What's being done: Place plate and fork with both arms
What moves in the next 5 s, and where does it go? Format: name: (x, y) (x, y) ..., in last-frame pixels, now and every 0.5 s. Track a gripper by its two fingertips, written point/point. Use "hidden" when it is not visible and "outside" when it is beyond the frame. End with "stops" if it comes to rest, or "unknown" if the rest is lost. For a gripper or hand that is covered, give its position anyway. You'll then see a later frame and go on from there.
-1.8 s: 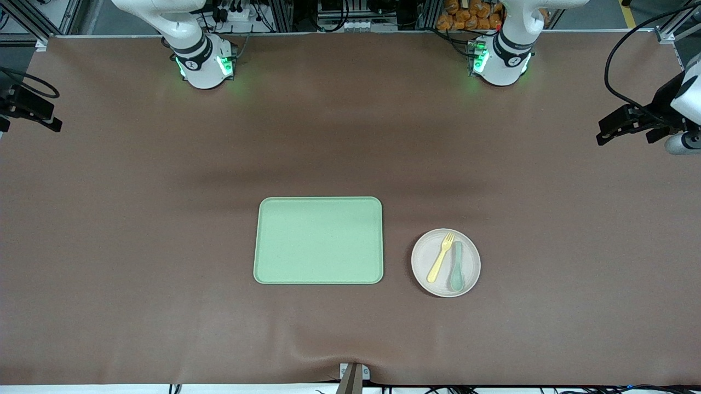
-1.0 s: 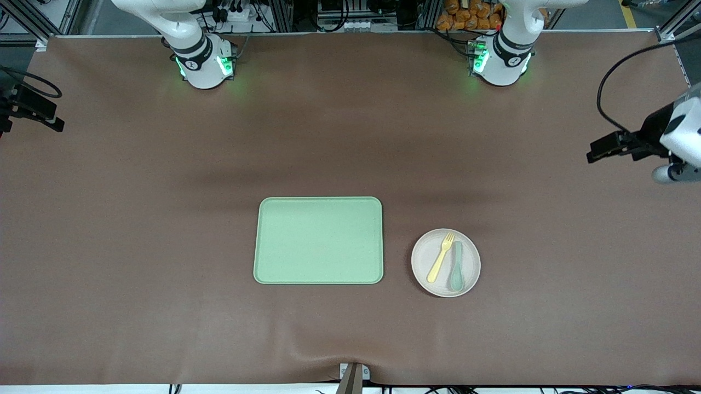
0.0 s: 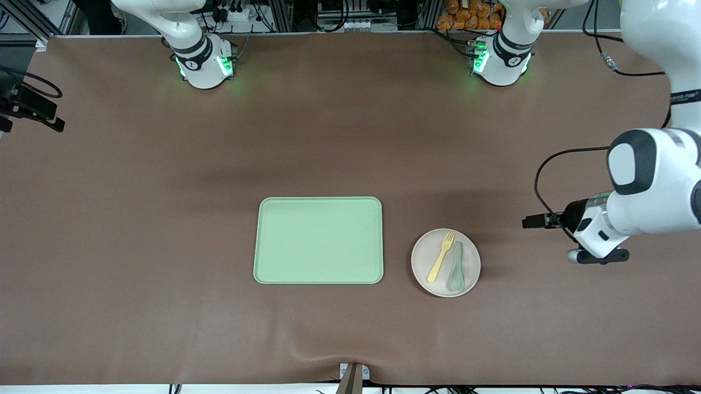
round beige plate: (446, 263) (446, 263) (446, 263) (446, 263) (446, 263) (446, 263) (446, 263) (445, 262) (444, 263) (438, 266) (419, 265)
yellow fork: (440, 257) (440, 257) (440, 257) (440, 257) (440, 257) (440, 257) (440, 257) (441, 257) (441, 257) (435, 260) (415, 258)
grey-green spoon: (457, 267) (457, 267) (457, 267) (457, 267) (457, 267) (457, 267) (457, 267) (457, 267) (456, 268) (451, 271) (431, 269)
robot's left gripper: (524, 225)/(554, 224) (496, 241)/(524, 241) (473, 252)/(499, 253) (474, 256)/(493, 257) (470, 258)/(485, 258) (469, 258)/(479, 258) (471, 258)/(477, 259) (473, 260)/(475, 260) (475, 264)/(476, 264) (467, 265)/(468, 265) (450, 262)/(452, 261)

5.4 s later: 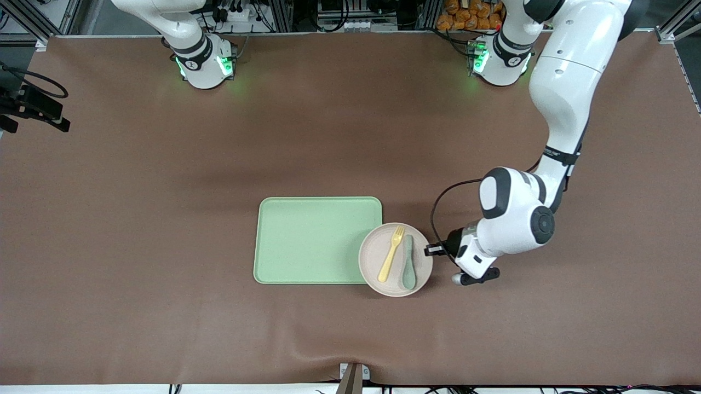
round beige plate: (395, 259) (372, 257) (350, 253) (329, 249) stops
yellow fork: (391, 254) (368, 252) (346, 248) (326, 245) (323, 244) stops
grey-green spoon: (409, 263) (386, 260) (364, 255) (344, 250) (341, 249) stops
robot's left gripper: (425, 253)/(426, 253) (401, 248)/(403, 248) (375, 242)/(376, 242) (356, 237)/(357, 237) (354, 237)/(355, 237) (351, 235)/(352, 234) (351, 233)/(353, 233) (341, 240)/(361, 232) (365, 244)/(394, 234) (407, 263)/(438, 254) (455, 271)/(488, 268)
robot's right gripper: (18, 128)/(67, 127) (20, 130)/(68, 129) (21, 131)/(70, 130) (24, 132)/(72, 131) (28, 136)/(75, 134) (66, 150)/(113, 144) (79, 155)/(126, 148) (79, 155)/(126, 148) (95, 166)/(141, 157) (174, 206)/(214, 193) (204, 225)/(240, 212)

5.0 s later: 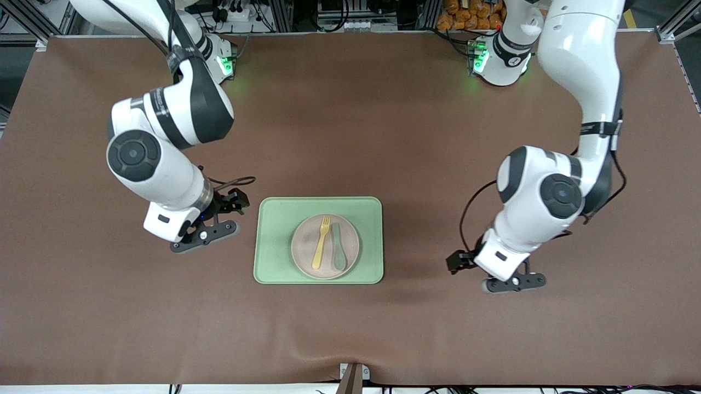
robot's left gripper: (453, 271)/(486, 268) (506, 256)/(542, 256) (544, 212)/(587, 212) (566, 145)/(614, 145) (573, 140)/(620, 138) (600, 146)/(647, 143) (598, 146)/(645, 144) (597, 146)/(644, 144) stops
robot's right gripper: (203, 225)/(240, 211) (237, 235)/(270, 221) (270, 231)/(302, 220) (284, 230)/(315, 222) (287, 229)/(318, 223) (293, 237)/(323, 232) (292, 240)/(319, 238) (297, 244)/(321, 242) (302, 247)/(323, 246) stops

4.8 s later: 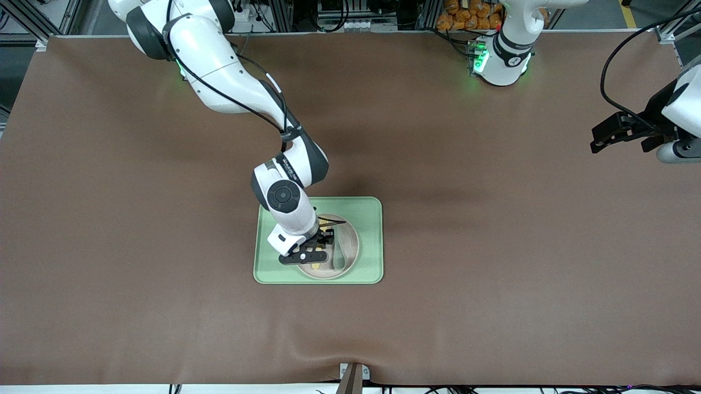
yellow fork: (321, 243) (321, 243) (322, 243) (318, 244) (305, 245) (293, 246) (283, 246) stops
robot's right gripper: (305, 247)/(323, 246) (307, 247)/(323, 246) (316, 247)/(319, 246) (315, 249)/(318, 249) (298, 254)/(301, 254) (274, 254)/(277, 254) (276, 248)/(282, 248) (258, 251)/(285, 249) (206, 257)/(238, 254) (132, 231)/(166, 229) (82, 175)/(120, 174)

